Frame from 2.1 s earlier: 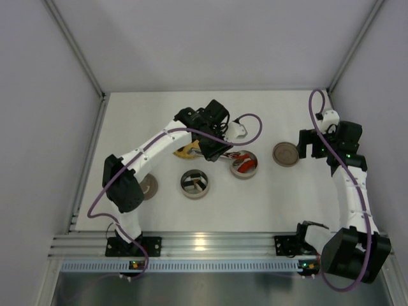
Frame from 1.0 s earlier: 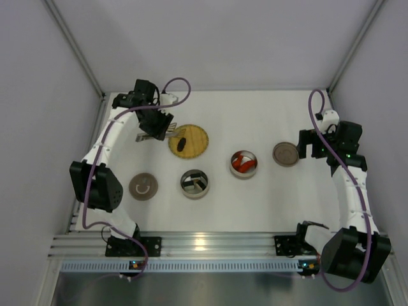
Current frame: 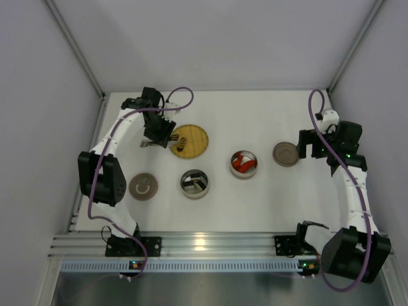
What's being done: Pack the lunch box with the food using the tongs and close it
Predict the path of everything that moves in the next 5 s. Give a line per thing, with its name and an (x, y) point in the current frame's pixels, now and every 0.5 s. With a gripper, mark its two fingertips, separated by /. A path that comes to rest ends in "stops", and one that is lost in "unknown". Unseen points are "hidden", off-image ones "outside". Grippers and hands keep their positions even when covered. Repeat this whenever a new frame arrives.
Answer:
metal tongs: (163, 142) (167, 137) (188, 137) (222, 149) (223, 155) (224, 156) (224, 154) (206, 138) (155, 122) (122, 123) (123, 133)
dark oblong food piece: (182, 145) (185, 140) (208, 139) (247, 154) (246, 162) (248, 165) (249, 168) stops
robot's left gripper: (159, 143)/(166, 147) (163, 140)/(167, 143) (193, 142)/(196, 146) (220, 149)/(223, 154) (221, 157)/(223, 161) (221, 157)/(224, 162) (221, 153)/(226, 162) (202, 135)/(208, 142) (148, 122)/(157, 126) (115, 126)/(124, 126) (118, 141)/(127, 141)

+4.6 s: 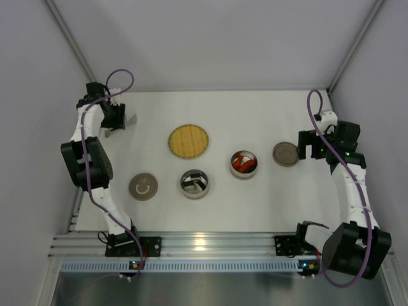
metal tongs: (122, 125) (124, 135) (125, 142) stops
robot's left gripper: (115, 128)/(124, 129) (118, 145)/(128, 145) (117, 147)/(133, 148) (110, 124)/(129, 129) (125, 176)/(133, 188) (136, 187)/(136, 192) (142, 188)/(141, 196) (143, 181)/(142, 192) (143, 181)/(142, 191) (141, 184)/(140, 188) (140, 178)/(140, 186)
robot's right gripper: (298, 149)/(320, 145) (297, 150)/(320, 146) (297, 150)/(319, 146) (296, 150)/(318, 146) (285, 155)/(306, 147) (280, 157)/(299, 149) stops

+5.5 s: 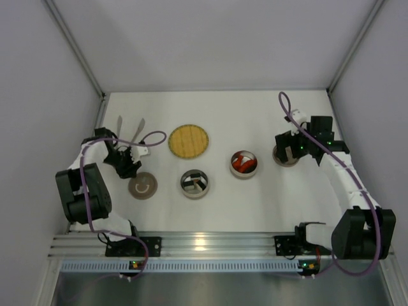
brown lid with ring handle: (143, 185) (146, 187) (151, 185) (156, 187) (156, 187) (156, 187) (156, 187) (155, 186) (154, 185) (155, 183) (157, 180)
robot's left gripper: (134, 169)/(136, 176) (140, 177)/(140, 179) (147, 172)/(147, 172) (148, 166)/(149, 167) (146, 184)/(146, 186) (142, 193)/(142, 194) (146, 197)/(146, 199) (148, 190)/(147, 192) (149, 188)/(149, 191) (152, 184)/(152, 188) (151, 178)/(151, 181)
robot's right gripper: (276, 155)/(295, 146) (251, 148)/(267, 137) (199, 154)/(212, 147) (187, 155)/(198, 150) (178, 153)/(184, 147) (157, 175)/(160, 172) (155, 189)/(158, 186) (154, 186)/(157, 183) stops

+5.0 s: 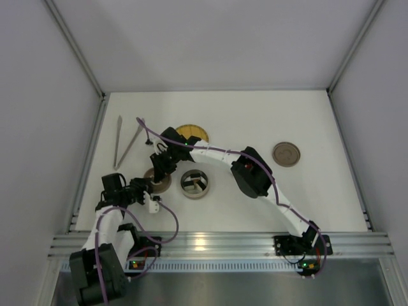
brown lid with ring handle: (157, 180) (158, 180) (159, 178) (160, 177) (160, 177) (160, 176) (160, 176) stops
robot's left gripper: (151, 179)/(151, 181) (150, 171)/(150, 174) (148, 172)/(148, 176) (148, 174)/(148, 178) (150, 177)/(150, 182) (152, 181)/(152, 188) (152, 175)/(152, 182) (154, 175)/(154, 182) (157, 172)/(157, 179) (158, 169)/(158, 176) (157, 165)/(157, 172)
robot's right gripper: (155, 183)/(157, 182) (155, 183)/(158, 182) (157, 181)/(159, 179) (161, 173)/(164, 171) stops

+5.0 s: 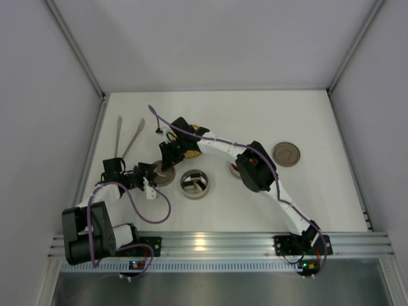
brown lid with ring handle: (162, 173) (162, 173) (163, 172) (164, 171) (164, 171) (164, 171) (164, 171) (165, 165) (171, 152) (187, 176) (189, 177)
robot's left gripper: (157, 165)/(157, 173) (153, 147)/(153, 157) (145, 149)/(145, 159) (142, 157)/(141, 167) (163, 150)/(158, 158) (165, 163)/(159, 171) (168, 165)/(163, 170) (165, 171)/(165, 171) (170, 147)/(170, 147) (186, 173)/(186, 173) (190, 174)/(190, 174)
robot's right gripper: (162, 171)/(164, 170) (162, 171)/(165, 170) (166, 162)/(169, 161) (169, 127)/(176, 126) (211, 97)/(222, 94) (254, 93)/(267, 95) (263, 91)/(275, 94) (264, 92)/(276, 96) (264, 102)/(277, 105) (269, 106)/(283, 107) (269, 110)/(283, 111)

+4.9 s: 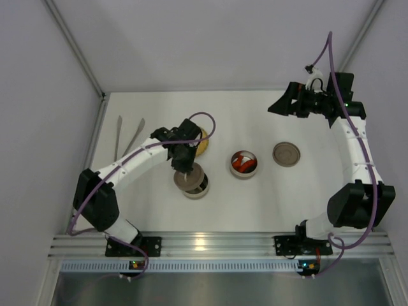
brown lid with ring handle: (189, 177) (192, 179) (193, 181) (193, 182) (194, 183) (195, 183) (194, 183) (194, 184) (195, 185) stops
robot's left gripper: (188, 173)/(188, 173) (192, 174)/(192, 174) (195, 176)/(195, 176) (193, 178)/(193, 178) (196, 179)/(196, 179) (196, 178)/(196, 178) (195, 179)/(195, 179) (195, 180)/(195, 180) (196, 181)/(196, 181) (197, 184)/(197, 184) (194, 180)/(194, 180)

